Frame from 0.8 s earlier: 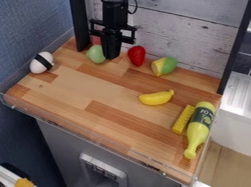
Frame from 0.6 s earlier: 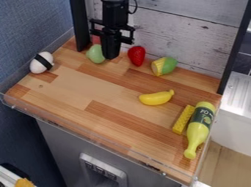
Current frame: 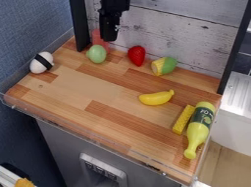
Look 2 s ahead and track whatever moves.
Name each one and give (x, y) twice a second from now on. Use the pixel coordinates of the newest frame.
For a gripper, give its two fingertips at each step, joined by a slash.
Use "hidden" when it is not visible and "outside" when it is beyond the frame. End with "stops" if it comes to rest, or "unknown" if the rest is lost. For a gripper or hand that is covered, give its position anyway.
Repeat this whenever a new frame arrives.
red cylinder block: (100, 41) (100, 41) (97, 40) (93, 39) (90, 38)
black robot gripper: (107, 39)/(111, 41) (108, 39)/(106, 43) (107, 43)/(105, 50) (106, 48)/(104, 58) (105, 52)/(102, 65)

